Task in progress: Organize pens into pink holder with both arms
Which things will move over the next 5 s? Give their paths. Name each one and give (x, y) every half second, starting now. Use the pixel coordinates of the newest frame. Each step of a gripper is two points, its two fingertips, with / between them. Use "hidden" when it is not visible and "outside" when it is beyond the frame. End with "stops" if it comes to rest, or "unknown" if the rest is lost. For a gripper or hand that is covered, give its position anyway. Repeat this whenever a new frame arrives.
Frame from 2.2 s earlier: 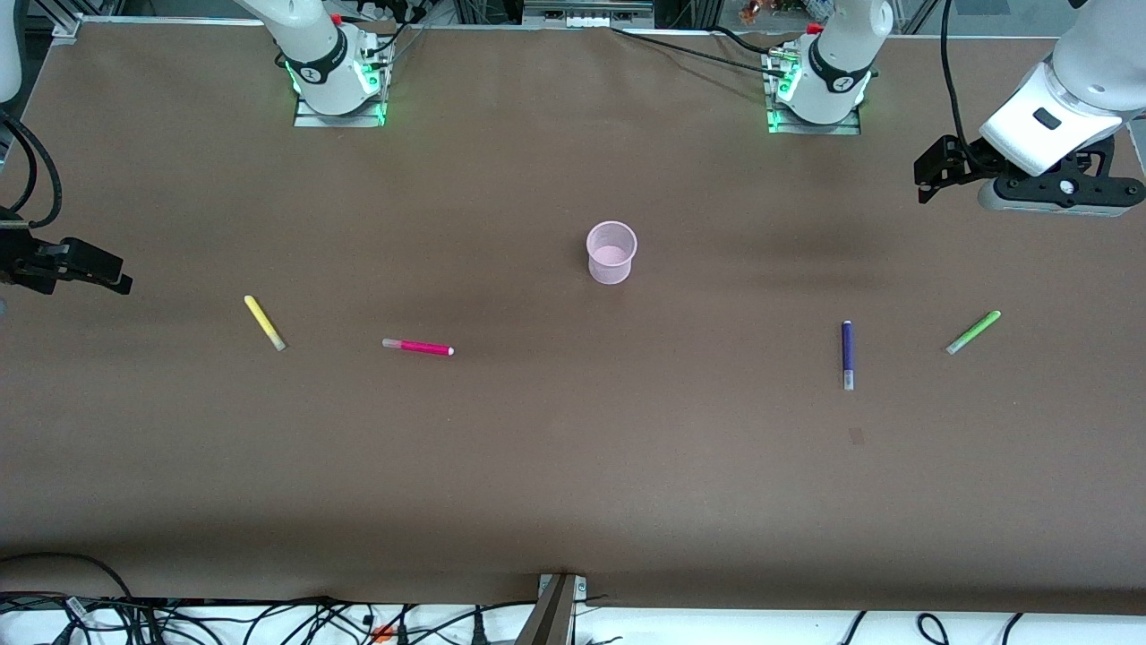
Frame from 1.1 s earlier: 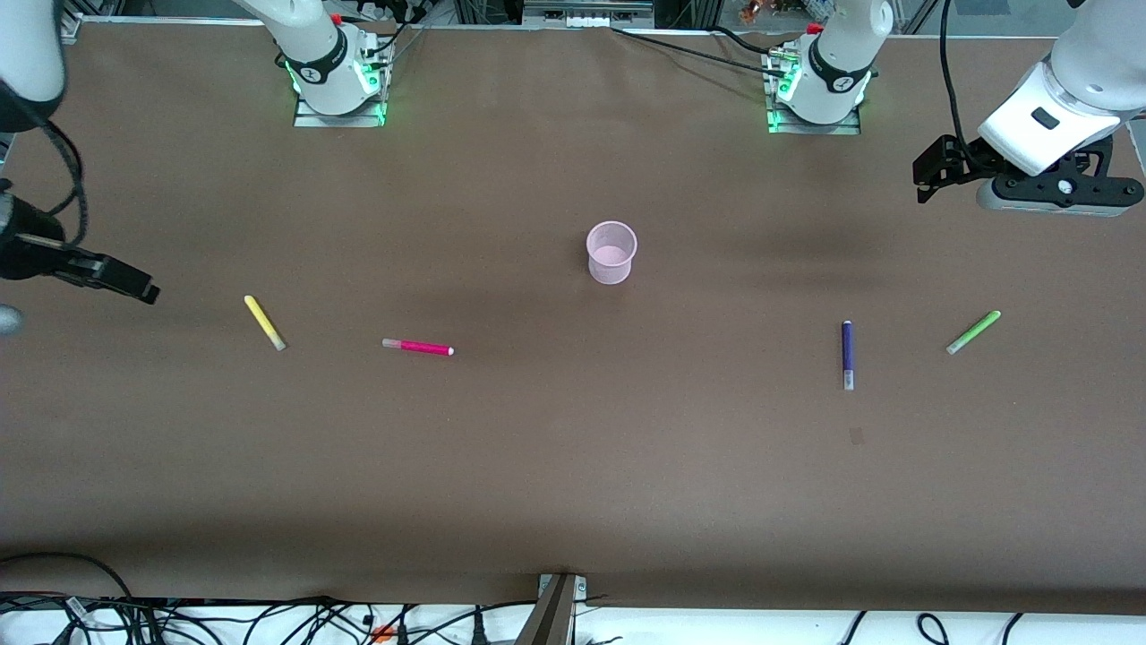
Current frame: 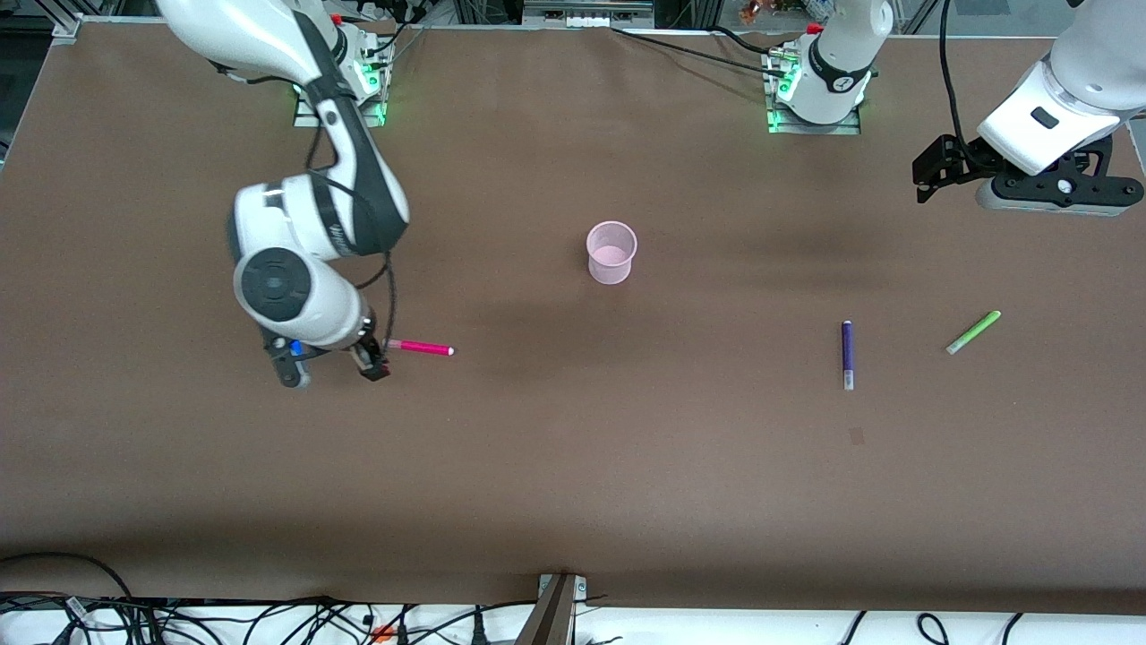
pink pen: (417, 346) (417, 346) (417, 346) (417, 346) (417, 346) (417, 346) (417, 346) (417, 347) (419, 353) (442, 328) (518, 299)
robot's left gripper: (922, 196)/(997, 201) (922, 196)/(997, 201) (922, 196)/(997, 201) (922, 196)/(997, 201) (922, 196)/(997, 201) (923, 196)/(998, 201) (940, 206)/(1015, 209) (919, 229)/(988, 234) (857, 296)/(911, 304) (820, 313)/(865, 324) (827, 319)/(871, 332)
robot's right gripper: (360, 313)/(380, 362) (398, 328)/(410, 373) (401, 337)/(410, 379) (418, 338)/(425, 375) (435, 335)/(441, 369) (437, 335)/(442, 368) (437, 334)/(442, 367) (440, 343)/(443, 360) (442, 345)/(444, 354) (463, 312)/(466, 323) (547, 280)/(549, 292)

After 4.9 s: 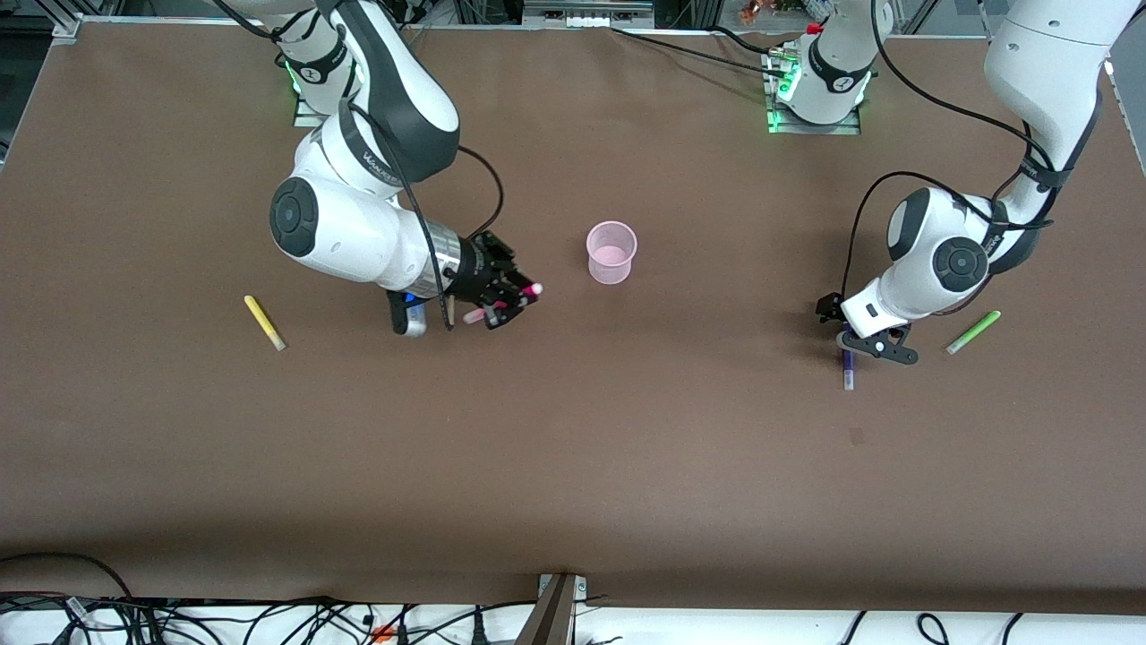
pink pen: (503, 305) (573, 281) (615, 280) (621, 258) (628, 236) (627, 230) (623, 233) (618, 248) stops
purple pen: (847, 355) (847, 355) (845, 354) (841, 348) (837, 341) (830, 336) (823, 334) (815, 332) (787, 319) (742, 299) (693, 279)
robot's left gripper: (824, 318)/(868, 331) (837, 327)/(857, 333) (849, 329)/(858, 332) (846, 320)/(856, 322) (833, 307)/(843, 308) (827, 303)/(837, 304) (819, 301)/(829, 302) (811, 300)/(821, 300) (776, 287)/(785, 286) (724, 276)/(731, 270) (671, 260)/(677, 252)
robot's right gripper: (526, 289)/(528, 301) (599, 264)/(601, 278) (634, 262)/(635, 274) (637, 237)/(639, 249) (653, 208)/(655, 219) (647, 216)/(649, 226) (644, 214)/(645, 225) (642, 199)/(648, 235) (612, 225)/(616, 270) (510, 209)/(537, 250) (337, 225)/(384, 250)

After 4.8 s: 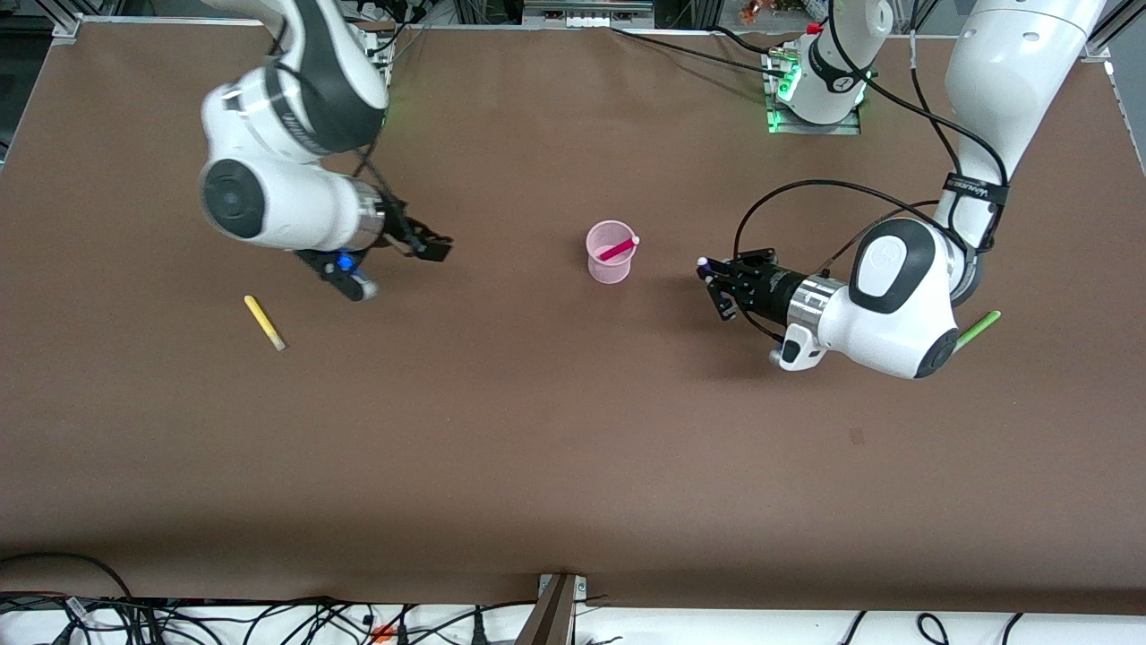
purple pen: (718, 288) (652, 265) (620, 249) (594, 234) (595, 230) (601, 238) (603, 243) stops
robot's left gripper: (697, 270)/(704, 262) (628, 248)/(634, 239) (577, 239)/(583, 231) (574, 223)/(580, 214) (572, 216)/(578, 207) (574, 237)/(591, 212) (630, 263)/(664, 223) (713, 273)/(759, 239) (793, 224)/(857, 206) (872, 175)/(945, 169) (931, 207)/(1001, 208)
robot's right gripper: (401, 211)/(443, 243) (256, 247)/(312, 262) (183, 285)/(244, 289) (172, 294)/(234, 296) (140, 312)/(202, 311) (155, 290)/(219, 297) (139, 271)/(205, 279) (88, 263)/(158, 264) (69, 262)/(140, 264) (41, 260)/(116, 262) (39, 257)/(114, 261)

